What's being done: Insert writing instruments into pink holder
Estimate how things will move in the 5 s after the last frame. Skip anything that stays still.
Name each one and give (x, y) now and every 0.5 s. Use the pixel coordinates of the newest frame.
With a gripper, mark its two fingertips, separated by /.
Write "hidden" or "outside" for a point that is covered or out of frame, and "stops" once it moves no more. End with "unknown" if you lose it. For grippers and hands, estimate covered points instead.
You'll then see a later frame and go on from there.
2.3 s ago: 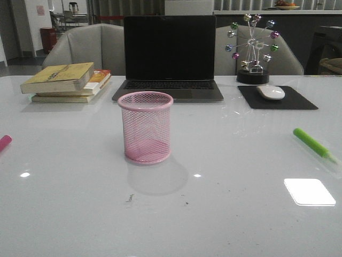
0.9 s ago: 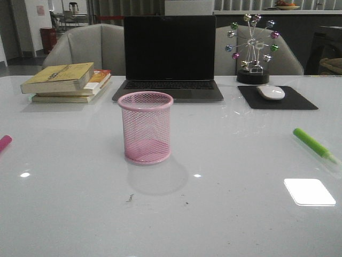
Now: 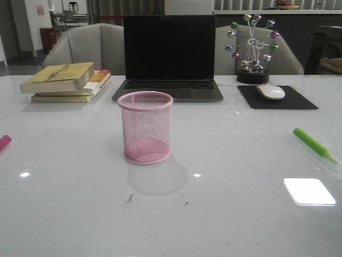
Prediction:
green highlighter pen: (317, 147) (317, 147) (317, 147) (316, 147) (313, 144) (242, 63) (156, 37) (142, 96) (145, 117) stops
robot's right gripper: outside outside (330, 127)/outside (299, 148)/(324, 148) (306, 151)/(321, 150) (246, 61)/(261, 60) (132, 9)/(149, 10) (125, 83)/(142, 80) (127, 31)/(157, 31) outside outside

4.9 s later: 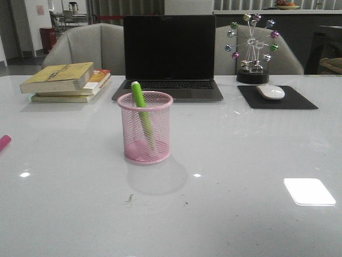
pink highlighter pen: (2, 144) (2, 144) (2, 144) (2, 144) hidden hidden hidden (80, 17) (139, 44) (150, 97) (153, 119)
robot's left gripper: outside outside outside outside/(14, 151) outside/(15, 154) outside/(1, 155) outside/(10, 60) outside (151, 27)/(162, 27) (160, 85)/(175, 87) (148, 48)/(171, 53)

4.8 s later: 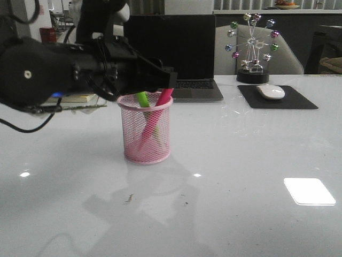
robot's left gripper: (156, 77)/(179, 81) (106, 22)/(131, 28) outside outside outside outside outside outside outside outside outside

